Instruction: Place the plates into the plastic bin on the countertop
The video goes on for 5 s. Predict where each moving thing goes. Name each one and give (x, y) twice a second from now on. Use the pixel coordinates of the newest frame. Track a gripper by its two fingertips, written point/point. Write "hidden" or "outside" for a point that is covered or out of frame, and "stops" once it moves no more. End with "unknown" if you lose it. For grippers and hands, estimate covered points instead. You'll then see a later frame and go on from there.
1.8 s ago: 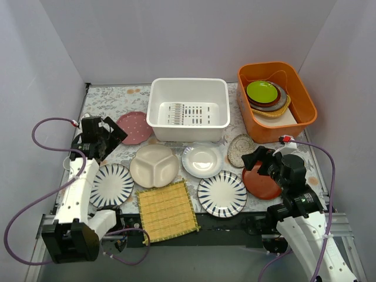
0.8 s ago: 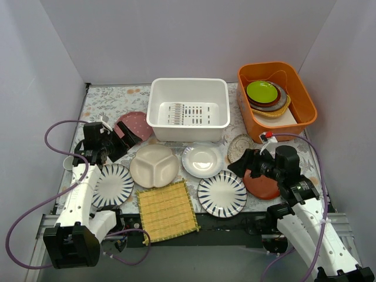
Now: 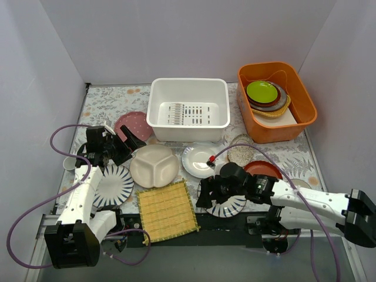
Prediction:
yellow woven bamboo plate: (167, 211) (167, 211) (167, 211) (167, 211) (163, 217) (160, 225) (167, 216) (176, 199) (181, 193) stops
robot's left gripper: (132, 156)/(145, 143) (132, 157)/(146, 145) (133, 158)/(146, 145) (133, 158)/(146, 146) (133, 158)/(146, 146) (133, 159)/(146, 147) (135, 158)/(148, 147) (144, 157)/(155, 149) (165, 174)/(169, 172) (164, 198)/(165, 197) (163, 207)/(164, 206)
robot's right gripper: (196, 204)/(209, 198) (187, 213)/(198, 208) (187, 219)/(197, 215) (188, 226)/(199, 222) (187, 229)/(194, 227) (191, 227)/(191, 227) (200, 219)/(200, 219) (208, 201)/(208, 201) (213, 198)/(213, 198) stops

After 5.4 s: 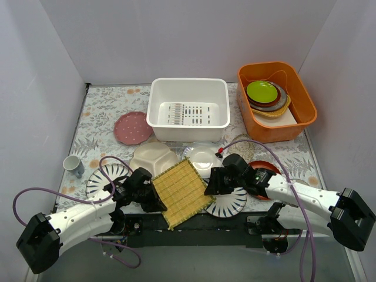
yellow woven bamboo plate: (182, 193) (182, 193) (180, 193) (182, 190) (184, 186) (186, 177) (188, 159) (190, 133) (197, 106) (195, 100) (193, 94)
robot's left gripper: (165, 209)/(166, 208) (165, 209)/(166, 208) (165, 208)/(167, 207) (159, 191)/(176, 182) (155, 166)/(175, 160) (150, 165)/(170, 158) (138, 158)/(159, 149) (137, 161)/(158, 152) (138, 164)/(160, 156) (139, 166)/(161, 159) (141, 168)/(162, 160)
robot's right gripper: (205, 193)/(211, 192) (202, 196)/(208, 195) (200, 195)/(201, 195) (205, 194)/(205, 194) (210, 191)/(210, 191) (209, 180)/(210, 180) (214, 161)/(215, 161) (216, 139)/(216, 139) (222, 117)/(222, 117) (217, 110)/(217, 110) (213, 108)/(213, 108)

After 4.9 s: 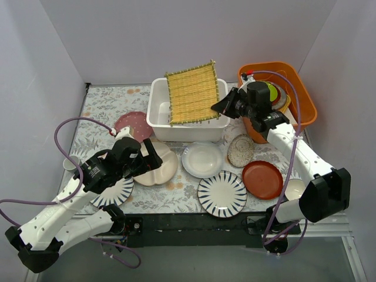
yellow woven bamboo plate: (193, 94) (192, 95) (193, 97) (191, 101) (188, 104) (186, 107) (183, 115) stops
robot's left gripper: (140, 168)/(162, 160) (142, 170)/(163, 162) (142, 172)/(163, 164) (141, 173)/(163, 166) (142, 173)/(163, 166) (141, 173)/(163, 166) (141, 173)/(163, 166) (142, 173)/(163, 166) (142, 176)/(163, 169) (145, 177)/(166, 170) (152, 178)/(171, 171)
robot's right gripper: (213, 107)/(214, 107) (212, 109)/(212, 109) (212, 110)/(212, 110) (209, 116)/(209, 116) (207, 116)/(207, 117) (202, 115)/(204, 116) (200, 119)/(205, 121) (199, 117)/(208, 121) (200, 103)/(214, 109) (207, 100)/(221, 104) (216, 124)/(230, 127)

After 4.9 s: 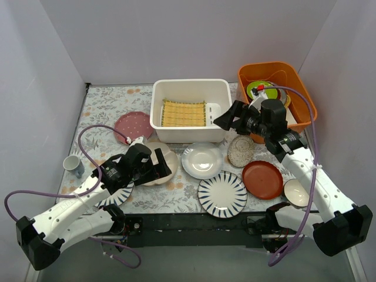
blue-striped white plate: (222, 194) (222, 194) (222, 194) (222, 194) (224, 194) (226, 195) (231, 195) (225, 196) (218, 199) (210, 205) (205, 208)
robot's left gripper: (151, 178)/(171, 171) (154, 179)/(173, 173) (159, 180)/(178, 174) (174, 186)/(189, 182) (189, 199)/(202, 198) (203, 198)/(209, 197) (206, 198)/(209, 197) (199, 199)/(201, 199) (193, 203)/(195, 202) (185, 205)/(187, 205) (179, 209)/(181, 208)
robot's right gripper: (215, 121)/(229, 124) (220, 143)/(234, 146) (223, 158)/(236, 161) (224, 162)/(237, 165) (224, 162)/(237, 165) (224, 165)/(238, 168) (224, 167)/(238, 170) (224, 168)/(238, 171) (225, 168)/(238, 171) (224, 174)/(237, 177) (224, 194)/(234, 197)

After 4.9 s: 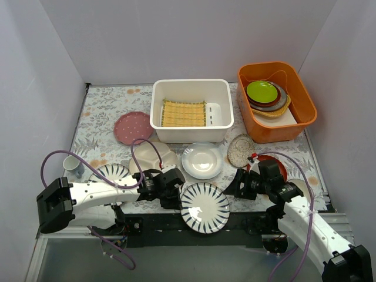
blue-striped white plate: (205, 208) (203, 209) (202, 210) (202, 209) (202, 205) (203, 202) (203, 202) (202, 200) (200, 197) (203, 195) (203, 193)
robot's left gripper: (180, 208)/(182, 208) (178, 209)/(180, 209) (178, 210)/(180, 210) (174, 210)/(182, 209) (168, 201)/(188, 196) (170, 205)/(189, 199) (175, 209)/(191, 203) (178, 209)/(188, 205) (187, 204)/(189, 203) (187, 200)/(188, 199) (185, 198)/(187, 197)
robot's right gripper: (224, 192)/(234, 195) (223, 199)/(229, 201) (224, 203)/(225, 204) (223, 204)/(223, 204) (225, 200)/(225, 200) (225, 195)/(225, 195) (225, 193)/(225, 193) (223, 192)/(223, 192) (226, 192)/(226, 192) (226, 191)/(226, 191) (216, 187)/(226, 190)

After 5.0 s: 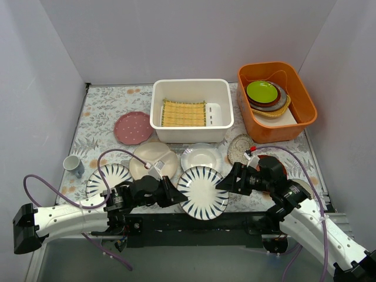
blue-striped white plate: (203, 193) (194, 188) (200, 178) (208, 169) (211, 151) (213, 127) (206, 104) (200, 92) (197, 100) (194, 108) (192, 113)
robot's left gripper: (185, 198)/(187, 197) (177, 195)/(179, 194) (181, 187)/(183, 186) (192, 174)/(194, 174) (196, 156)/(198, 156) (198, 134)/(200, 133) (191, 109)/(192, 108) (182, 96)/(183, 95) (181, 104)/(182, 103) (179, 112)/(181, 111) (178, 118)/(180, 117)
robot's right gripper: (216, 186)/(226, 189) (219, 180)/(230, 183) (221, 180)/(233, 183) (222, 179)/(234, 181) (224, 178)/(235, 179) (224, 180)/(235, 180) (224, 180)/(235, 180) (225, 182)/(236, 182) stops

